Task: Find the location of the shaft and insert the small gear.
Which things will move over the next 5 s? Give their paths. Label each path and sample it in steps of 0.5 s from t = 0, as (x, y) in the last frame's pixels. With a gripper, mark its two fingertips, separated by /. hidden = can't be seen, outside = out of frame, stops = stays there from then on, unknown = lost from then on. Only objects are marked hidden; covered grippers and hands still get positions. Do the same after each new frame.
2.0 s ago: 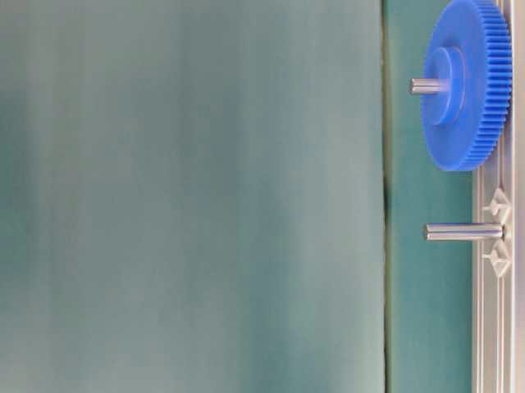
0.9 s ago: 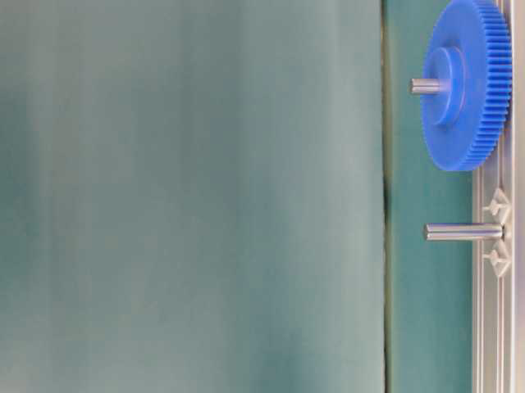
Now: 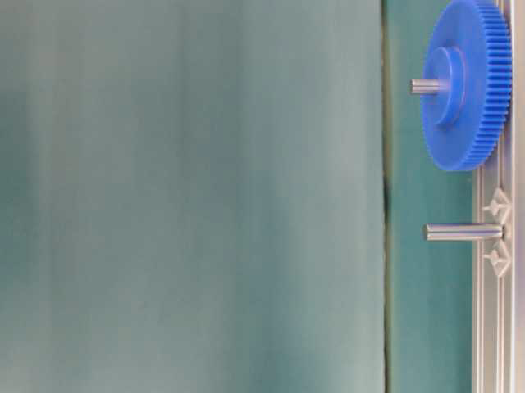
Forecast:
black robot gripper: outside outside (427, 370)/(419, 363) (486, 326)/(480, 320) (520, 311)/(518, 306) outside outside outside outside outside outside

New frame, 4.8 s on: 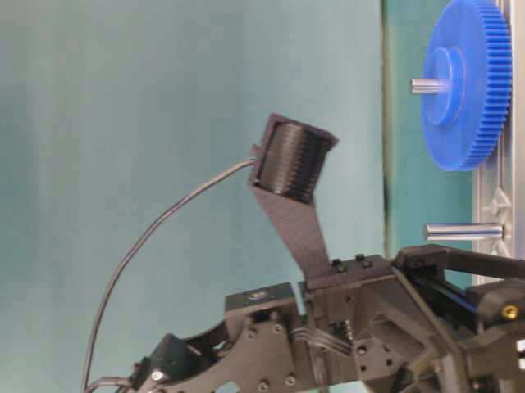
small blue gear: hidden hidden hidden hidden hidden (442, 311) (363, 299) (335, 267) (358, 243) (384, 234) (402, 232)
black robot gripper: outside outside outside outside outside (435, 320)/(417, 291) (354, 305)/(342, 279) (329, 274)/(318, 250) (354, 247)/(342, 227) (381, 236)/(368, 220) (400, 233)/(385, 218)

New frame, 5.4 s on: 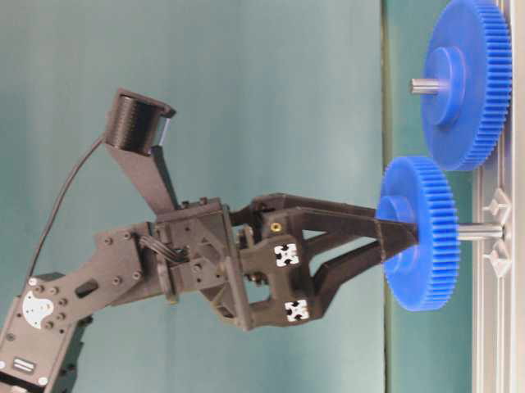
small blue gear: (419, 233) (424, 231) (423, 234) (422, 235) (421, 234) (421, 233) (422, 233) (448, 233) (465, 233) stops
black robot gripper: (417, 233)/(400, 219) (422, 229)/(405, 216) (421, 233)/(405, 220) (421, 236)/(403, 223) (420, 234)/(403, 221) (419, 232)/(403, 219) (419, 228)/(404, 217) (421, 234)/(394, 219) (416, 239)/(383, 221) (396, 239)/(365, 222) (356, 236)/(331, 220)

